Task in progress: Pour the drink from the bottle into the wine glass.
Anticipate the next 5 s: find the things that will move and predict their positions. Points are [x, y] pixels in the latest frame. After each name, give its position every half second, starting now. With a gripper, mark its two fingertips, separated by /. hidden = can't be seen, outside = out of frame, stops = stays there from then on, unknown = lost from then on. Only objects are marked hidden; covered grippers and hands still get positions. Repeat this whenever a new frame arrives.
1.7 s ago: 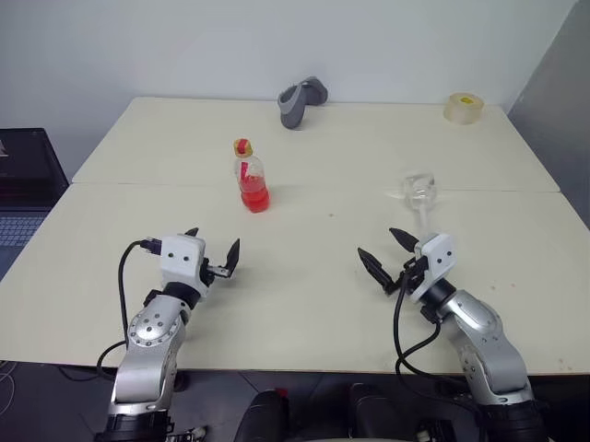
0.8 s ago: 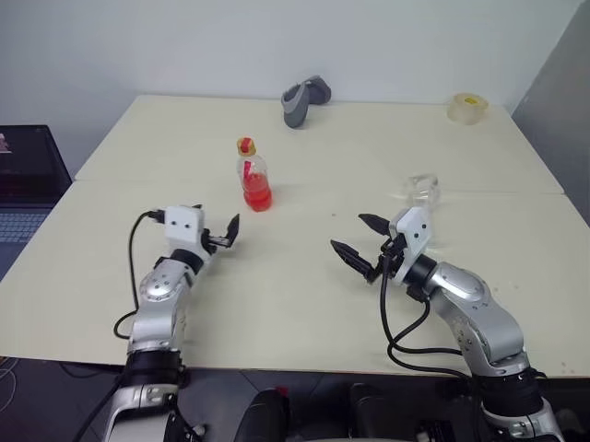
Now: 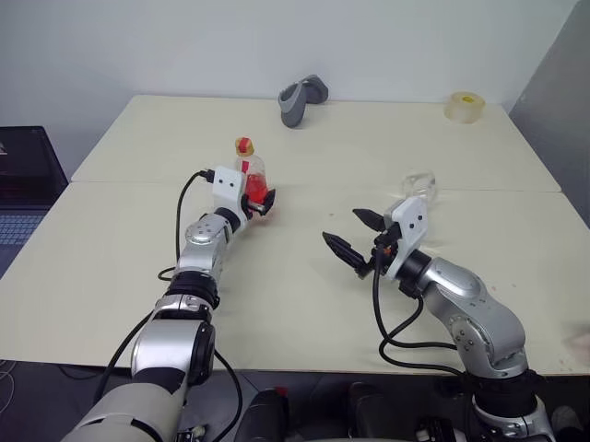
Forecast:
plastic drink bottle: [252, 181] [256, 182] [270, 192] [318, 238] [321, 242] [324, 251] [328, 261] [336, 254] [330, 246] [328, 244] [326, 250]
yellow and red bottle cap: [243, 147] [247, 148] [263, 159] [322, 211] [327, 215] [330, 223] [332, 232] [338, 221] [332, 216] [332, 215] [331, 220]
left gripper: [239, 181]/[275, 189] [243, 180]/[274, 185] [261, 187]/[284, 193] [324, 227]/[333, 246] [327, 232]/[337, 250] [331, 241]/[340, 260] [337, 252]/[344, 272] [344, 243]/[355, 262] [336, 234]/[347, 253] [333, 232]/[344, 250] [333, 238]/[343, 256]
right gripper: [322, 232]/[352, 210] [322, 227]/[353, 205] [325, 228]/[355, 203] [328, 242]/[354, 204] [321, 232]/[342, 204] [319, 232]/[332, 210] [324, 240]/[328, 214] [324, 223]/[342, 181] [316, 215]/[349, 185] [317, 219]/[343, 196] [328, 219]/[339, 209]

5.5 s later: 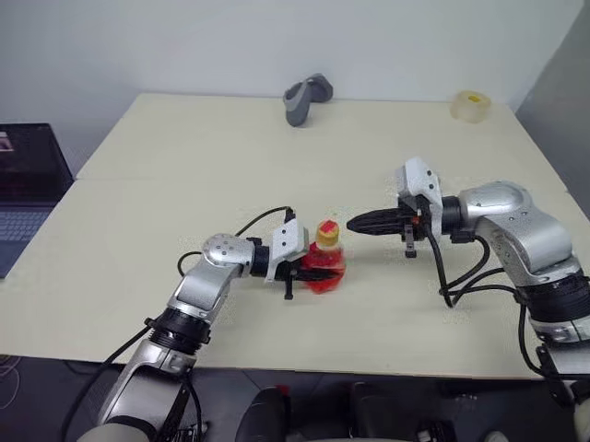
plastic drink bottle: [324, 263] [327, 246] [326, 236] stops
yellow and red bottle cap: [327, 233] [330, 217] [329, 207] [328, 209] [328, 211] [330, 211] [330, 211] [330, 209] [330, 208] [328, 206] [326, 204]
left gripper: [334, 254]/[339, 274] [333, 237]/[342, 256] [329, 226]/[340, 243] stops
right gripper: [347, 227]/[348, 223] [328, 220]/[345, 201] [312, 210]/[345, 177] [321, 213]/[352, 180] [321, 219]/[351, 183] [316, 215]/[347, 182] [343, 214]/[374, 184] [335, 211]/[366, 180] [313, 209]/[345, 178] stops

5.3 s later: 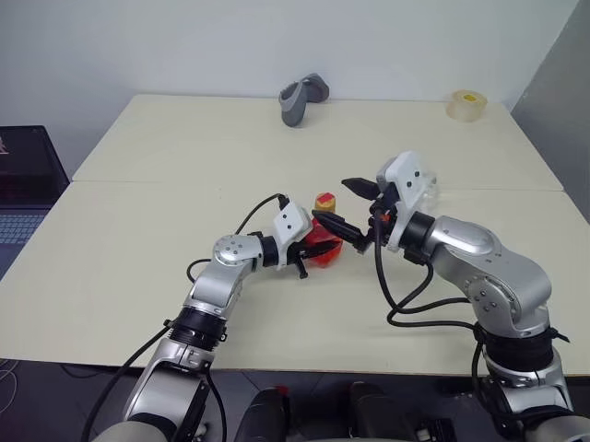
plastic drink bottle: [323, 238] [324, 239] [324, 236] [325, 237] [330, 236] [332, 234] [280, 204] [233, 190] [220, 187] stops
yellow and red bottle cap: [325, 203] [325, 203] [324, 200] [336, 190] [438, 273] [447, 283] hidden hidden hidden hidden [445, 281]
left gripper: [326, 225]/[338, 242] [326, 226]/[339, 242] [325, 223]/[337, 239] [328, 226]/[341, 243] [335, 229]/[348, 247] [336, 228]/[349, 244] [277, 196]/[296, 209] [223, 186]/[247, 193] [207, 187]/[244, 195] [204, 200]/[245, 208] [236, 200]/[273, 219]
right gripper: [312, 211]/[341, 181] [309, 210]/[327, 192] [311, 201]/[324, 188] [324, 192]/[336, 178] [425, 271]/[438, 263] [425, 289]/[452, 274] [366, 272]/[389, 240] [305, 257]/[324, 221] [292, 256]/[310, 218] [308, 260]/[326, 218] [363, 215]/[389, 187]

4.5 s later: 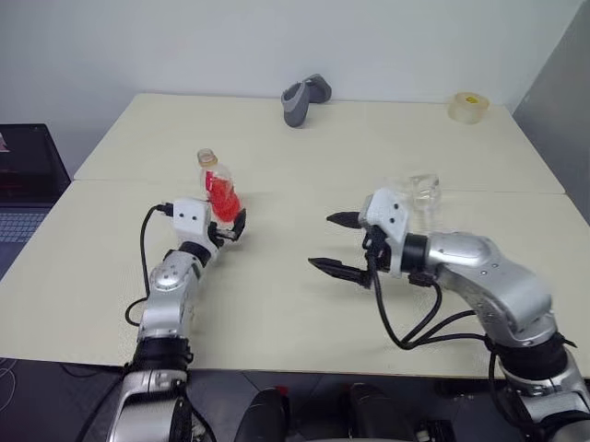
clear wine glass: [422, 205] [422, 205] [422, 205] [428, 205] [424, 205] [403, 204] [371, 192] [371, 214] [366, 212] stops
left gripper: [204, 200]/[245, 208] [236, 200]/[273, 219] [306, 192]/[327, 227] [322, 203]/[336, 243] [324, 205]/[338, 244] [324, 207]/[339, 246] [293, 205]/[313, 239] [301, 210]/[319, 244] [308, 217]/[324, 252] [312, 218]/[328, 253] [317, 215]/[334, 250]
right gripper: [308, 260]/[326, 218] [363, 215]/[389, 187] [421, 200]/[443, 182] [414, 218]/[437, 202] [425, 222]/[431, 214] [422, 211]/[429, 203] [380, 215]/[388, 208] [392, 222]/[398, 215] [390, 220]/[395, 211] [387, 216]/[388, 207] [387, 211]/[390, 199]

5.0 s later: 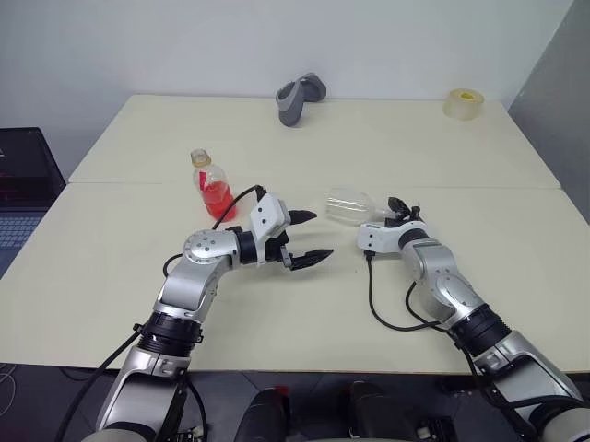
plastic drink bottle: [218, 186] [218, 186] [218, 186] [218, 186] [218, 186] [218, 186] [218, 186] [218, 186] [218, 186] [218, 186] [231, 178]
clear wine glass: [364, 210] [365, 211] [368, 209] [334, 167] [305, 173] [327, 193] stops
left gripper: [317, 215]/[334, 250] [320, 214]/[336, 249] [319, 215]/[336, 249] [292, 204]/[315, 232] [272, 198]/[296, 223] [277, 192]/[301, 218] [282, 191]/[305, 220] [256, 209]/[287, 229] [202, 220]/[242, 227] [196, 200]/[236, 207] [213, 180]/[247, 188]
right gripper: [387, 211]/[390, 199] [391, 216]/[395, 206] [394, 215]/[397, 205] [340, 200]/[348, 196] [307, 203]/[318, 202] [310, 226]/[326, 219] [313, 242]/[340, 221] [342, 257]/[369, 228] [337, 268]/[361, 233] [331, 265]/[356, 229] [332, 259]/[358, 225]

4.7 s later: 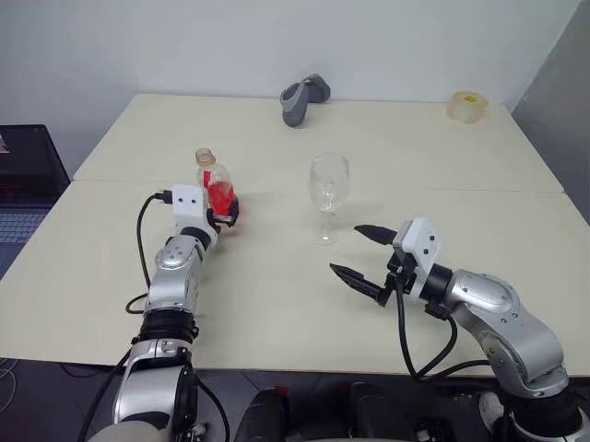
plastic drink bottle: [218, 186] [239, 173] [259, 159] [279, 138] [285, 133] [290, 130] [292, 127] [291, 124] [289, 121] [288, 118] [288, 115]
left gripper: [198, 191]/[237, 197] [224, 173]/[254, 182] [249, 155]/[271, 167] [273, 140]/[288, 139] [286, 141]/[293, 122] [291, 138]/[298, 115] [290, 134]/[299, 111] [287, 131]/[298, 108] [286, 128]/[297, 105] [286, 124]/[298, 102] [285, 121]/[297, 98]
right gripper: [329, 263]/[354, 227] [333, 257]/[360, 223] [337, 250]/[366, 218] [327, 225]/[361, 196] [320, 204]/[356, 178] [315, 204]/[352, 176] [317, 202]/[354, 174] [321, 197]/[358, 171] [322, 199]/[359, 173] [324, 203]/[361, 176] [323, 205]/[360, 178]

